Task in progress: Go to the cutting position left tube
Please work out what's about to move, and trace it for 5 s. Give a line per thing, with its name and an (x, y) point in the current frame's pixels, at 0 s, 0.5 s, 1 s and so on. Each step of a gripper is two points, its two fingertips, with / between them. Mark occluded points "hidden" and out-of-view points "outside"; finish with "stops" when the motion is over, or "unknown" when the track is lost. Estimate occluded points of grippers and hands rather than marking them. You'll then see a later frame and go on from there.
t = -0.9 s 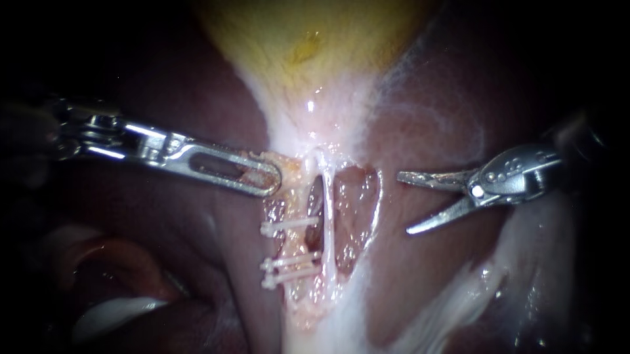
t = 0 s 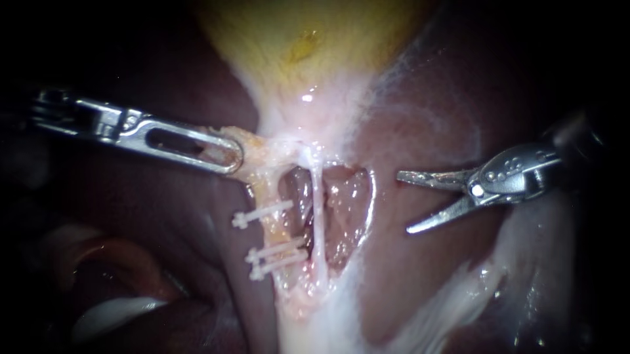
yellowish duct with white clips: (274, 226) (272, 227) (270, 228) (270, 228) (270, 228) (267, 229) (262, 230) (255, 230) (254, 230) (262, 230) (269, 230)
right gripper: (397, 176)/(407, 231) (376, 181)/(382, 236) (356, 186)/(357, 240) (320, 201)/(321, 254) (287, 217)/(286, 269) (274, 221)/(270, 272) (262, 223)/(255, 272) (254, 223)/(242, 270) (252, 223)/(235, 267) (261, 222)/(238, 260) (271, 222)/(243, 258)

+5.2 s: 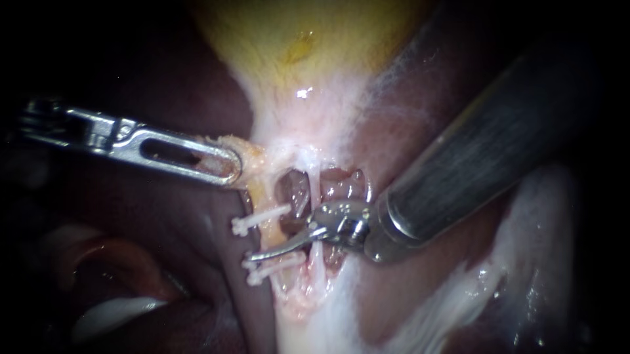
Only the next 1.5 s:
right gripper: (274, 222)/(244, 259) (269, 226)/(235, 260) (256, 229)/(219, 259) (249, 232)/(212, 260)

